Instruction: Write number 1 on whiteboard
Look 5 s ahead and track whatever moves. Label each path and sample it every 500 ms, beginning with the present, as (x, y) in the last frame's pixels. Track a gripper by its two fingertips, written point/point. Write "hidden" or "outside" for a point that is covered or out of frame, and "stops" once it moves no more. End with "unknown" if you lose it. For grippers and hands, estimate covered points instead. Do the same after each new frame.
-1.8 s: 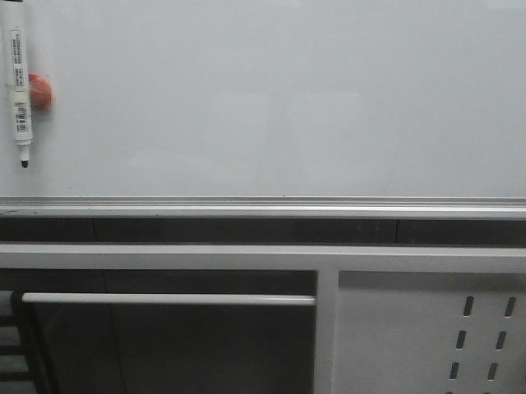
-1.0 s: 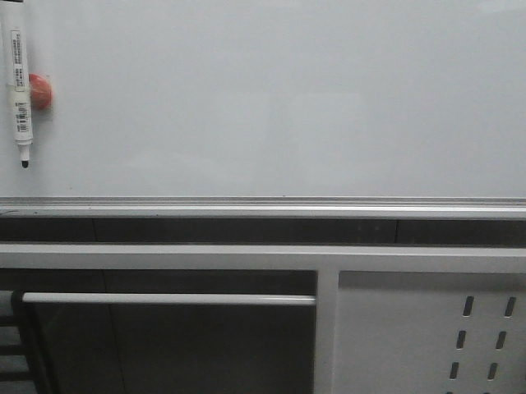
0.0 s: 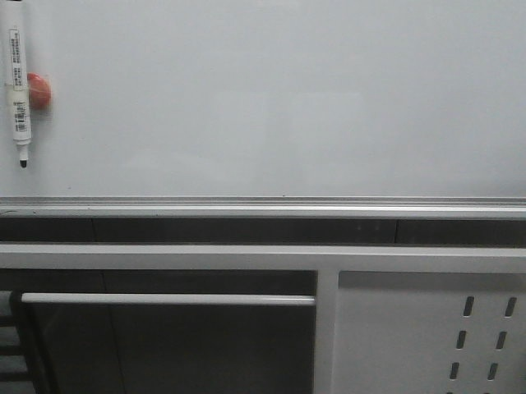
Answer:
white marker with red magnet: (20, 80) (20, 80) (20, 80) (20, 80) (20, 80) (20, 80) (20, 80) (16, 80) (54, 88) (92, 97) (117, 126)
robot's left gripper: outside outside outside outside outside/(7, 82) outside/(24, 90) outside/(45, 100) (8, 110)/(46, 112) (21, 98)/(31, 98) (87, 118)/(95, 121) (127, 196)/(132, 206)

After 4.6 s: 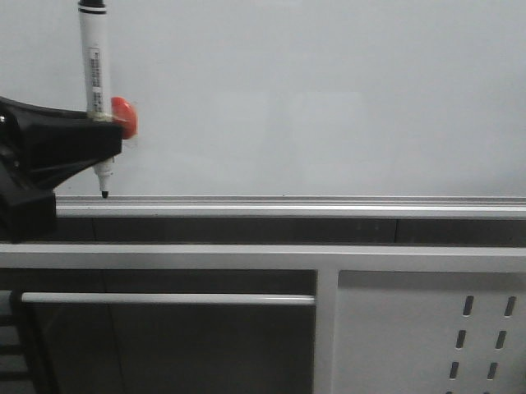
white marker with red magnet: (99, 98) (122, 133) (144, 167) (194, 162) (245, 154) (254, 106) (252, 106) (247, 105) (232, 98) (238, 102) (262, 93)
robot's left gripper: (108, 127)/(117, 132) (126, 210)/(129, 222) (152, 217)/(152, 231) (193, 192)/(193, 207) (243, 186)/(243, 204) (268, 130)/(270, 147) (261, 134)/(263, 150) (259, 135)/(260, 152) (244, 108)/(261, 193) outside outside
robot's right gripper: outside outside (483, 94)/(483, 94) (340, 96)/(370, 96) (333, 82)/(363, 84) (334, 87)/(364, 88) (334, 87)/(364, 88) (344, 85)/(356, 85) (340, 73)/(352, 73) (346, 85)/(357, 84) (363, 60)/(374, 59)

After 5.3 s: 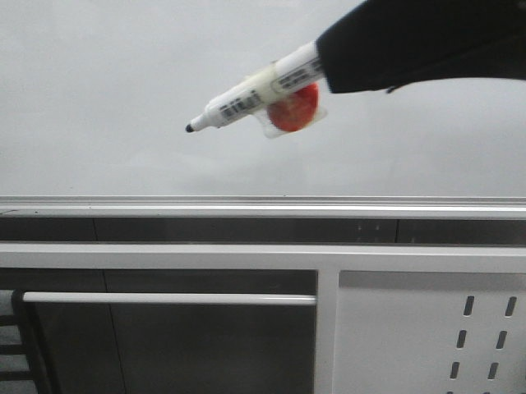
white marker with red magnet: (292, 75) (347, 72) (352, 44) (345, 10) (401, 49) (407, 50) (385, 69) (376, 71) (376, 45) (365, 54) (352, 74)
robot's right gripper: (428, 54)/(437, 53) (497, 65)/(503, 64) outside (460, 18)/(470, 18) (521, 81)/outside outside (478, 103)/(489, 100) (476, 107)/(486, 104) (470, 72)/(481, 70) (466, 62)/(477, 62) (442, 103)/(454, 101)

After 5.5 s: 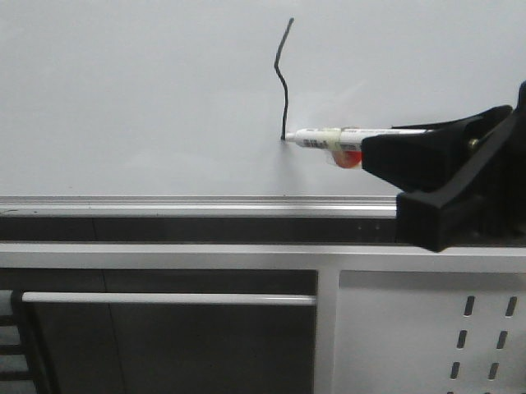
white marker with red magnet: (355, 141) (364, 163) (360, 159) (321, 160) (316, 144) (294, 149) (247, 131) (205, 110) (171, 91) (157, 104) (154, 122)
robot's left gripper: outside outside outside outside outside outside (2, 64)/(0, 153) (56, 102)/(54, 188) (62, 107)/(58, 185) (63, 105)/(60, 183) (95, 174)/(91, 242)
robot's right gripper: (431, 167)/(442, 164) (451, 182)/(461, 178) (472, 176)/(479, 174) (427, 170)/(434, 168) (426, 153)/(433, 152) (398, 170)/(404, 167) (354, 102)/(361, 103) (316, 88)/(325, 90) (299, 61)/(309, 64) (293, 59)/(303, 63) (267, 88)/(278, 89)

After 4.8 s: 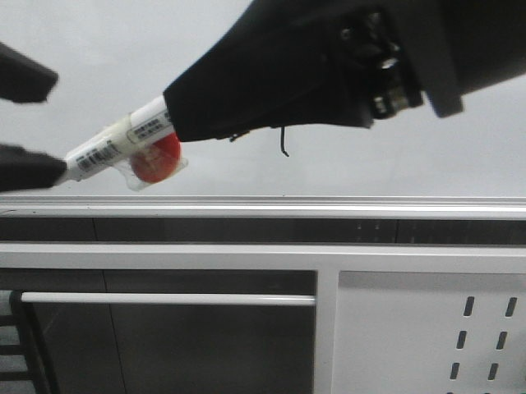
white marker with red magnet: (150, 125) (159, 118) (158, 120) (156, 121) (154, 119) (138, 99) (99, 52) (61, 5) (13, 13) (23, 41) (59, 95)
robot's left gripper: (70, 133)/(67, 207) (117, 101)/(121, 163) (121, 100)/(125, 162) (141, 140)/(143, 202) (141, 161)/(142, 185) (141, 164)/(142, 182) (87, 103)/(94, 114) (73, 69)/(83, 72) outside/(10, 98) (32, 137)/(45, 139) (67, 211)/(82, 212)
robot's right gripper: (270, 89)/(281, 91) (270, 90)/(281, 91) (270, 92)/(281, 93) (268, 92)/(279, 93) (264, 88)/(275, 89) (261, 87)/(278, 88) (319, 39)/(360, 46) (412, 75)/(412, 75) (432, 177)/(432, 177) (442, 219)/(442, 219) (449, 234)/(449, 234)

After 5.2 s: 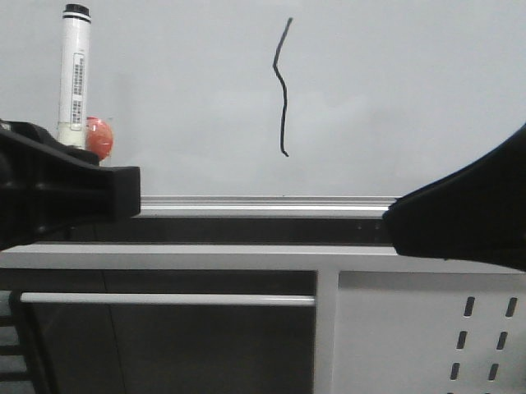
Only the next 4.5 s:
white marker with red magnet: (73, 117) (69, 85) (67, 63) (71, 58) (77, 57) (81, 62) (108, 56) (106, 59) (110, 66) (111, 68)
robot's left gripper: (76, 210)/(91, 211) (79, 175)/(94, 175) (81, 147)/(95, 146) (69, 142)/(83, 141) (84, 138)/(98, 139) (84, 144)/(98, 146) (105, 135)/(118, 137) (116, 134)/(129, 135) (122, 139)/(134, 140) (123, 143)/(135, 143)

